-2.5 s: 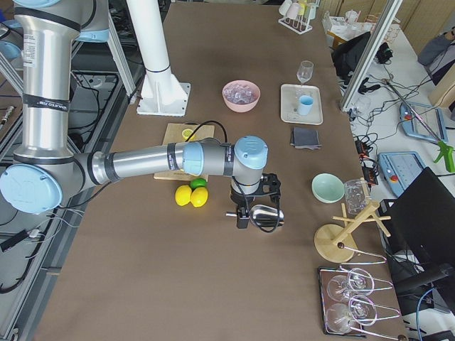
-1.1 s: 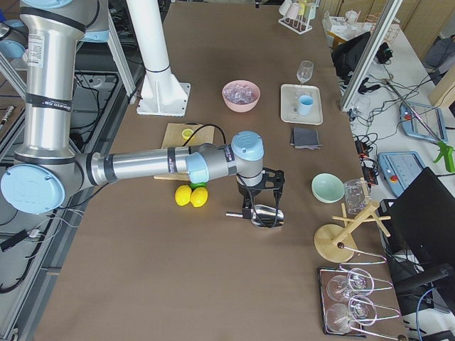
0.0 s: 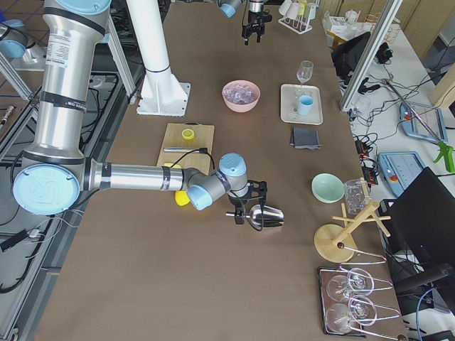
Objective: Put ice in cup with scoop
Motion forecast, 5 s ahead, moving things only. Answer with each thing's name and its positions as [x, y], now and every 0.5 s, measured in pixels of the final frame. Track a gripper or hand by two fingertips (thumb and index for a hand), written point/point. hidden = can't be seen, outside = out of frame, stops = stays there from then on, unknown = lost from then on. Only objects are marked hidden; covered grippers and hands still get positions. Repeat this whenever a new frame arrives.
metal scoop: [262, 216] [262, 212] [261, 209] [261, 199] [263, 177] [264, 156] [256, 131] [247, 111] [243, 98] [241, 94] [238, 93]
robot's left gripper: [258, 45]/[247, 47] [250, 63]/[237, 65] [246, 71]/[232, 72] [244, 79]/[230, 79] [241, 85]/[227, 85] [242, 88]/[227, 88] stops
robot's right gripper: [244, 203]/[242, 222] [240, 206]/[239, 221] [235, 211]/[235, 216] [239, 201]/[239, 206] [249, 184]/[251, 188] [247, 168]/[250, 171] [246, 137]/[250, 138] [234, 116]/[239, 117] [233, 99]/[237, 100] [235, 89]/[239, 90] [233, 91]/[237, 92]

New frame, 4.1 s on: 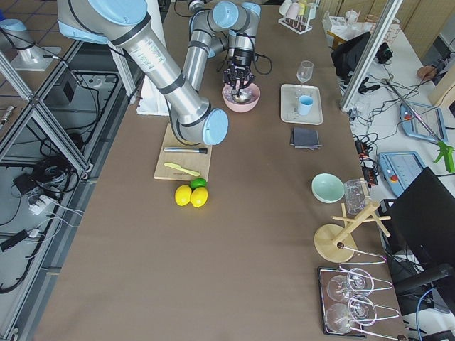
metal scoop: [242, 95] [240, 94] [238, 93] [239, 95] [241, 96] [243, 96] [245, 96] [246, 96] [246, 96] [246, 97] [256, 95]
robot's right gripper: [233, 96]/[238, 97] [235, 89]/[239, 90] [233, 92]/[237, 93] [233, 95]/[237, 95] [233, 97]/[237, 98] [234, 104]/[238, 105] stops

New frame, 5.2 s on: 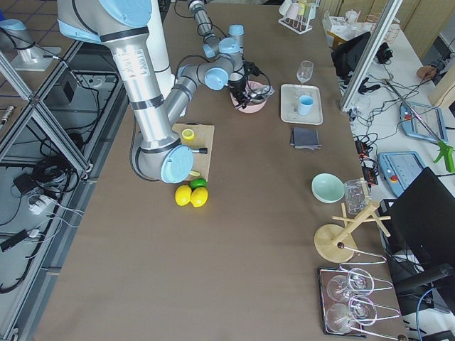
metal scoop: [259, 94] [275, 95] [290, 96] [300, 97] [296, 101] [293, 105] [287, 126] [281, 155] [272, 182] [263, 204] [259, 209]
bystander's hand: [422, 76]/[418, 74] [428, 71]/[423, 69] [433, 66]/[428, 64] [437, 63]/[432, 60] outside outside outside outside outside outside outside
robot's left gripper: [244, 91]/[229, 91] [243, 89]/[229, 89] [243, 87]/[228, 87] [243, 83]/[228, 83] [245, 75]/[231, 75] [249, 70]/[234, 71] [255, 59]/[244, 64] [266, 39]/[259, 45] [270, 19]/[264, 27] [270, 4]/[265, 11] outside/[259, 3]
robot's right gripper: [241, 106]/[244, 108] [263, 108]/[265, 110] [278, 100]/[281, 103] [286, 98]/[289, 100] [285, 98]/[288, 100] [281, 103]/[284, 105] [269, 124]/[271, 127] [257, 152]/[258, 156] [244, 183]/[244, 187] [237, 202]/[237, 206] [234, 203]/[233, 215]

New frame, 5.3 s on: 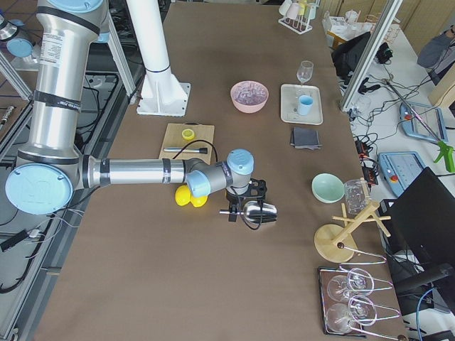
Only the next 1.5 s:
robot's right gripper: [234, 199]/[232, 218] [238, 200]/[235, 222] [236, 210]/[233, 233] [232, 212]/[230, 236]

